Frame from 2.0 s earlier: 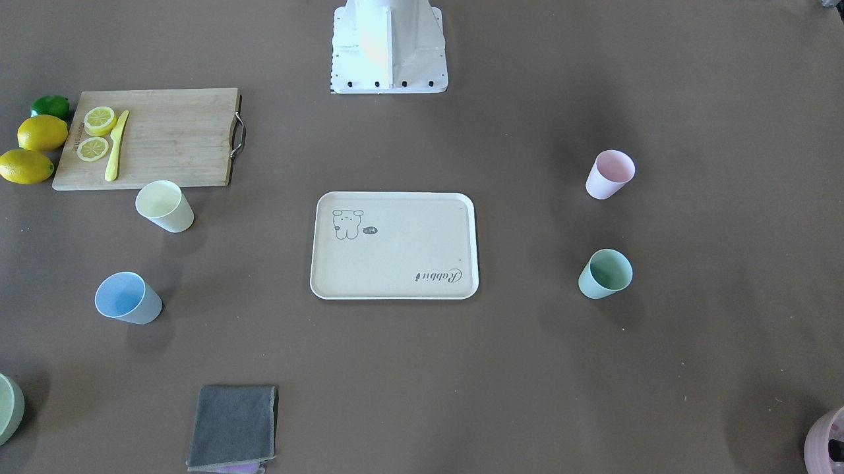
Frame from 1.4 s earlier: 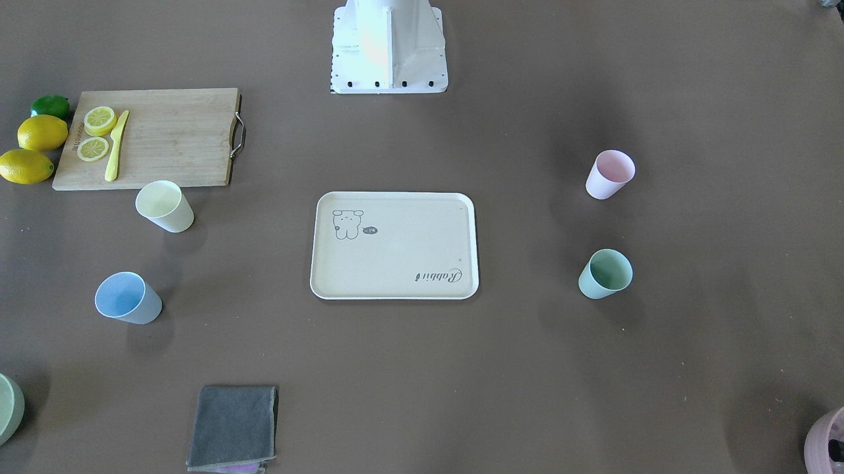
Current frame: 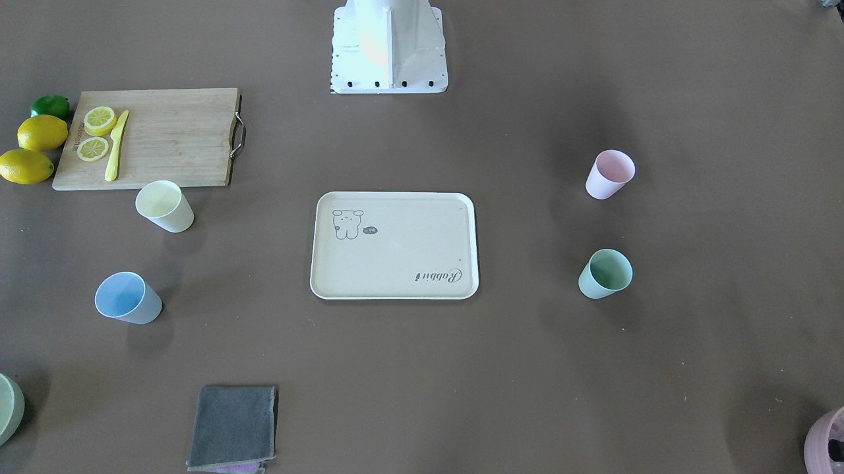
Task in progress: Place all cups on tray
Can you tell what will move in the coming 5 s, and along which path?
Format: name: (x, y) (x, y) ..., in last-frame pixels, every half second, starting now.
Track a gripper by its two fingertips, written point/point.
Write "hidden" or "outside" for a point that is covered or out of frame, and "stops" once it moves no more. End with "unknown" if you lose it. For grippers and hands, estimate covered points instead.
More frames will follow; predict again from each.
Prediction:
pink cup: (609, 174) (609, 174) (609, 174) (609, 174) (609, 174) (609, 174) (602, 175) (579, 178) (557, 180) (523, 186) (479, 194)
pale yellow cup: (165, 207) (165, 207) (165, 207) (165, 207) (165, 207) (165, 207) (166, 208) (169, 210) (171, 212) (209, 212) (279, 210)
robot's left gripper: outside outside/(811, 170) (774, 166)/(729, 164) (719, 165)/(679, 162) (677, 164)/(638, 162) (655, 167)/(617, 164) (646, 177)/(612, 174) (631, 180)/(610, 179) (594, 179)/(593, 179) (518, 184)/(517, 184) (467, 194)/(466, 194)
robot's right gripper: outside outside outside (55, 184)/outside (105, 187)/(53, 205) (130, 190)/(81, 208) (148, 199)/(101, 216) (153, 214)/(114, 228) (143, 219)/(138, 221) (170, 218)/(168, 219) (255, 211)/(254, 212)

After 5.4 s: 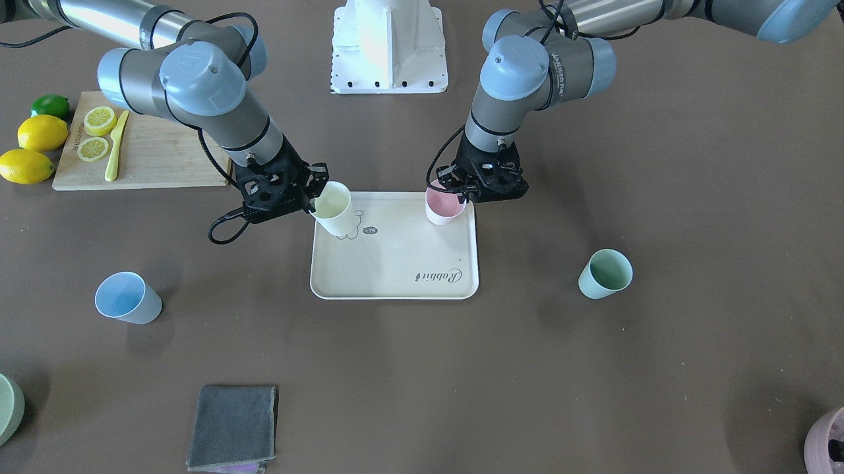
green cup: (605, 274) (605, 274) (605, 274) (604, 274) (595, 273) (587, 272) (576, 271) (521, 262) (466, 253) (434, 246) (429, 244)
blue cup: (128, 298) (128, 298) (128, 298) (128, 298) (128, 298) (128, 298) (130, 297) (176, 289) (222, 281) (288, 261) (346, 240)
robot's left gripper: (462, 201)/(460, 201) (473, 199)/(444, 202) (522, 197)/(474, 199) (633, 231)/(580, 228) (666, 267)/(615, 262) (648, 274)/(624, 272) (584, 272)/(583, 272) (510, 258)/(509, 258) (465, 247)/(464, 247) (469, 249)/(452, 250) (527, 256)/(477, 256)
robot's right gripper: (310, 209)/(309, 210) (325, 204)/(323, 205) (314, 203)/(272, 214) (189, 232)/(132, 247) (126, 247)/(64, 262) (117, 257)/(56, 270) (106, 289)/(54, 298) (98, 304)/(91, 306) (175, 292)/(172, 292) (287, 257)/(285, 257) (328, 241)/(326, 241)

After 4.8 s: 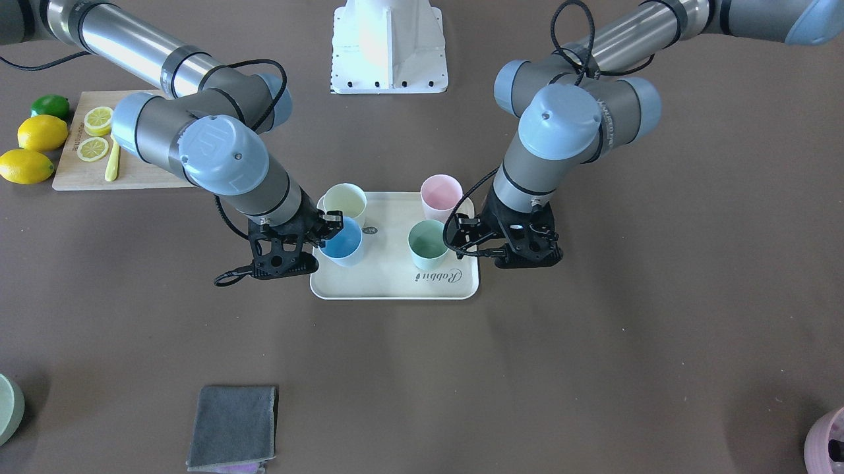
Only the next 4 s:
blue cup: (342, 241) (353, 239) (361, 237) stops
robot's left gripper: (501, 254)/(460, 255) (559, 259)/(509, 257) (619, 257)/(567, 253) (748, 244)/(690, 234) outside/(807, 206) outside/(831, 187) outside/(835, 178) outside outside
robot's right gripper: (319, 244)/(317, 244) (336, 239)/(333, 240) (299, 245)/(259, 251) (143, 255)/(88, 269) outside outside outside stops

